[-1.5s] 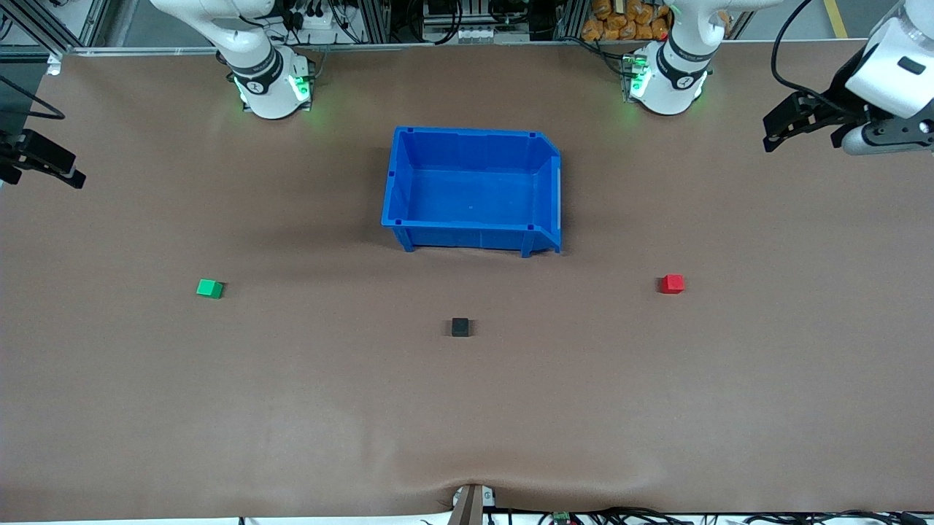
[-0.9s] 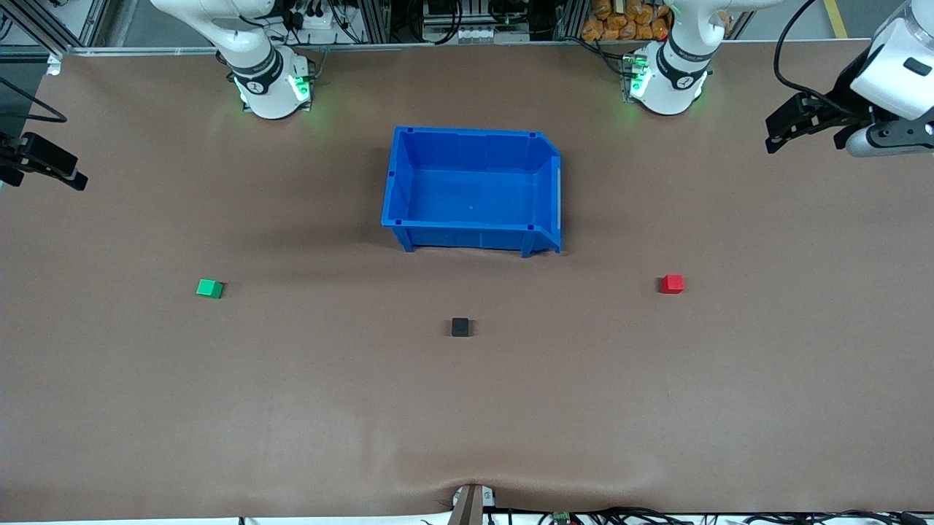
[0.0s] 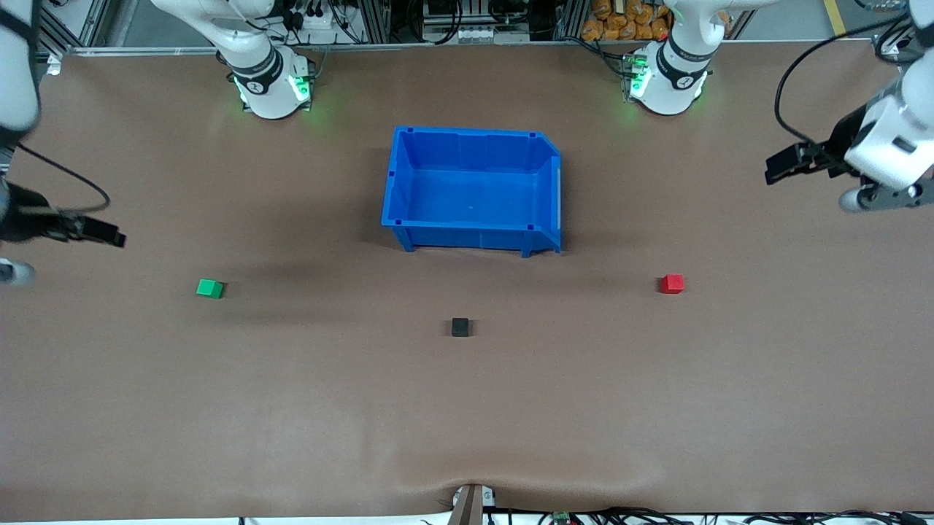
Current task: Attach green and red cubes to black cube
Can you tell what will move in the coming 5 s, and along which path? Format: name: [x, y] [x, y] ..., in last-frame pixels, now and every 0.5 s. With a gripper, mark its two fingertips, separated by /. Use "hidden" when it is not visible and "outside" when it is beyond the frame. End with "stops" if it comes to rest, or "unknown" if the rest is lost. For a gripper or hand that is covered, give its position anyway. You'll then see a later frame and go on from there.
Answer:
green cube: [210, 289] [210, 289] [210, 289] [210, 289] [210, 289] [210, 289] [209, 290] [211, 296] [245, 303] [312, 313] [368, 322]
red cube: [671, 284] [671, 284] [671, 284] [671, 284] [671, 284] [671, 284] [673, 287] [662, 298] [616, 312] [554, 321] [515, 327]
robot's left gripper: [771, 184]/[829, 175] [738, 237]/[788, 225] [704, 261]/[748, 253] [683, 272]/[724, 265] [669, 285]/[706, 278] [663, 288]/[695, 283] [669, 290]/[684, 288] [661, 305]/[674, 298] [619, 321]/[629, 310] [551, 332]/[558, 318] [517, 334]/[522, 319]
robot's right gripper: [72, 237]/[123, 242] [97, 267]/[142, 273] [139, 281]/[180, 287] [175, 301]/[212, 307] [188, 291]/[223, 300] [203, 288]/[221, 292] [203, 288]/[220, 292] [195, 293]/[210, 297] [239, 296]/[252, 307] [308, 307]/[315, 323] [370, 314]/[374, 332]

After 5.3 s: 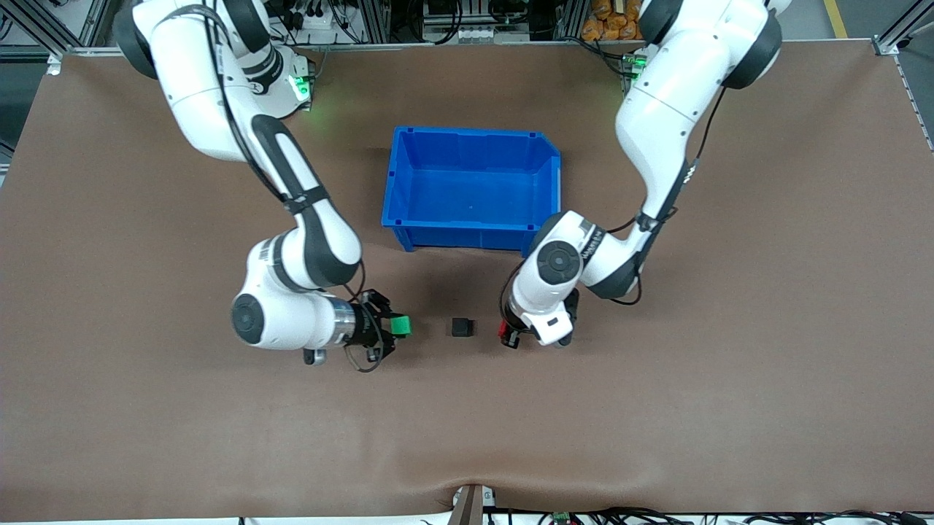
green cube: [400, 325] [425, 324] [439, 324] [444, 323] [443, 319] [443, 314] [448, 305] [455, 295] [461, 289] [466, 283] [466, 283]
red cube: [506, 330] [495, 328] [486, 326] [480, 325] [477, 320] [476, 316] [480, 309] [486, 301] [491, 295] [496, 289] [496, 289]
black cube: [460, 327] [460, 327] [460, 326] [461, 323] [459, 319] [459, 315] [464, 307] [470, 298] [475, 292] [480, 286] [480, 286]
robot's left gripper: [507, 336]/[510, 321] [490, 333]/[492, 318] [490, 333]/[490, 318] [481, 328]/[481, 313] [474, 325]/[474, 310] [474, 325]/[475, 310] [480, 313]/[481, 298] [487, 304]/[489, 289] [497, 297]/[502, 275] [496, 305]/[505, 268] [513, 308]/[529, 270]
robot's right gripper: [401, 316]/[403, 334] [431, 315]/[432, 332] [442, 313]/[442, 329] [445, 314]/[445, 331] [442, 305]/[442, 344] [422, 313]/[422, 353] [365, 318]/[377, 358] [267, 344]/[296, 371] [182, 365]/[219, 379] [102, 339]/[148, 349] [41, 243]/[95, 249]

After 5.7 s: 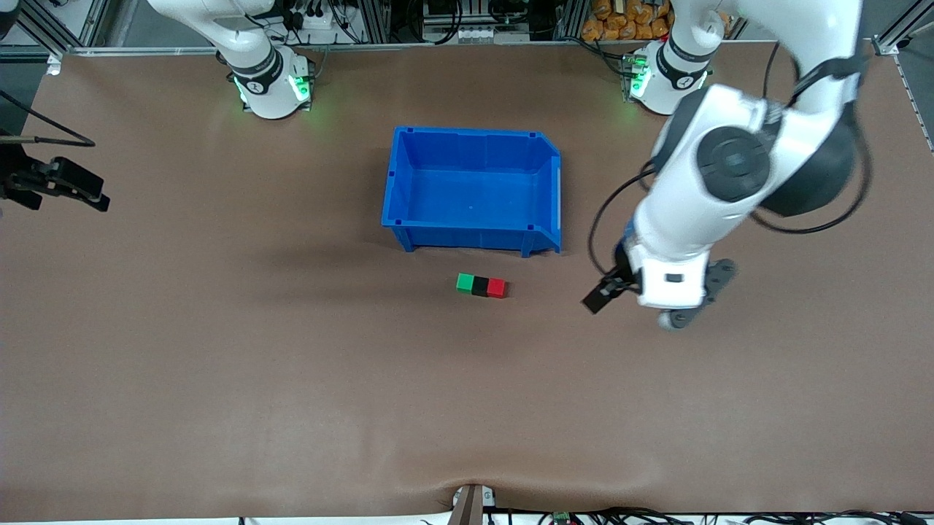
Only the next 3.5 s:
robot's left gripper: [597, 305]/[632, 270] [708, 277]/[757, 252] [764, 244]/[823, 228] [787, 229]/[849, 219] [795, 181]/[855, 175] [787, 154]/[847, 146] [777, 146]/[840, 139] [786, 142]/[851, 135]
robot's right gripper: [44, 205]/[107, 206] [35, 205]/[97, 199] [29, 198]/[93, 191] stops

